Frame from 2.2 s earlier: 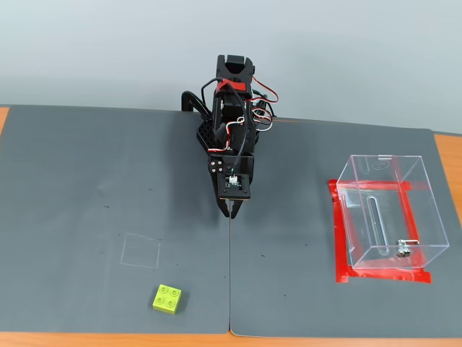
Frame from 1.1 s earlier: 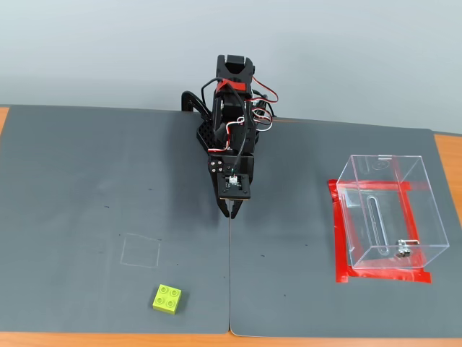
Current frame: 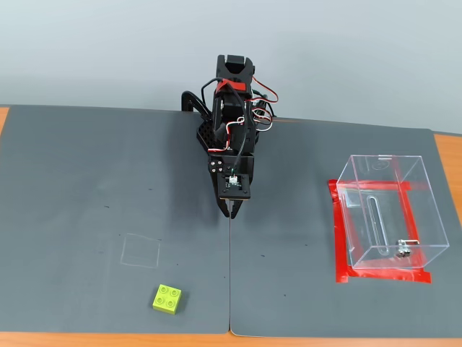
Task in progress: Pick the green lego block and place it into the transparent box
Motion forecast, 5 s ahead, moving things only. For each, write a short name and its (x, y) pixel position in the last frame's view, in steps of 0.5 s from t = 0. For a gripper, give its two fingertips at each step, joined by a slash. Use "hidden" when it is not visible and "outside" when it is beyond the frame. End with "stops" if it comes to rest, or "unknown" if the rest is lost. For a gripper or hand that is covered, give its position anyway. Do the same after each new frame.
gripper: (228, 218)/(227, 218) (227, 218)/(227, 218) (211, 215)/(211, 215) (190, 204)/(190, 204) (178, 213)/(177, 213) (163, 239)/(149, 233) (143, 252)/(110, 238) (138, 279)/(103, 266) (160, 298)/(124, 289) (180, 304)/(144, 300) (181, 310)/(146, 306)

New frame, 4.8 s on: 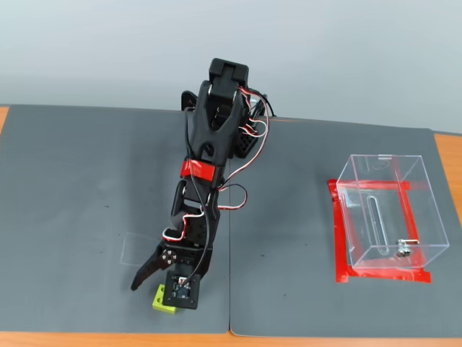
green lego block: (167, 299) (167, 299) (167, 299) (169, 300) (170, 300) (173, 301) (173, 293) (228, 270) (326, 236) (386, 191) (397, 179)
gripper: (179, 303)/(144, 299) (180, 311)/(146, 307) (182, 307)/(148, 302) (182, 308)/(163, 305) (182, 308)/(163, 305) (182, 307)/(167, 305) (182, 299)/(167, 297) (234, 275)/(219, 276) (331, 241)/(319, 248) (395, 187)/(391, 196) (400, 176)/(398, 186)

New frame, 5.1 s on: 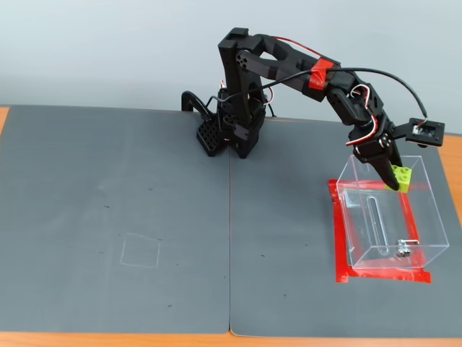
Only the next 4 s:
green lego block: (398, 179) (395, 195) (393, 212) (391, 225) stops
gripper: (400, 177)/(398, 187) (400, 176)/(398, 188) (399, 179)/(397, 190) (356, 197)/(355, 197) (267, 210)/(267, 210) (241, 219)/(241, 219) (222, 221)/(222, 221) (224, 218)/(224, 218) (231, 218)/(231, 218)

